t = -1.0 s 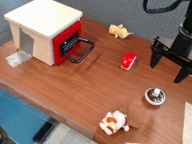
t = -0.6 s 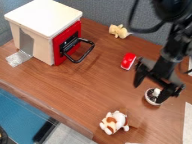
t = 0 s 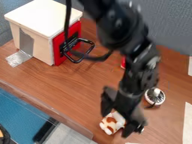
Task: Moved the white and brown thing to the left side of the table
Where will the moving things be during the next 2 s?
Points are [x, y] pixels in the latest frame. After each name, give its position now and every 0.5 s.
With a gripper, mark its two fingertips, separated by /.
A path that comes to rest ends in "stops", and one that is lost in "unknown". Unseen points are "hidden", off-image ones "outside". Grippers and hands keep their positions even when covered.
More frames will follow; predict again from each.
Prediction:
white and brown plush dog: [114, 122] [116, 121] [108, 113] [70, 99] [61, 88]
black robot gripper: [104, 115]/[124, 136] [105, 120]/[123, 139] [97, 114]/[110, 125] [62, 102]/[75, 110] [53, 92]/[66, 98]

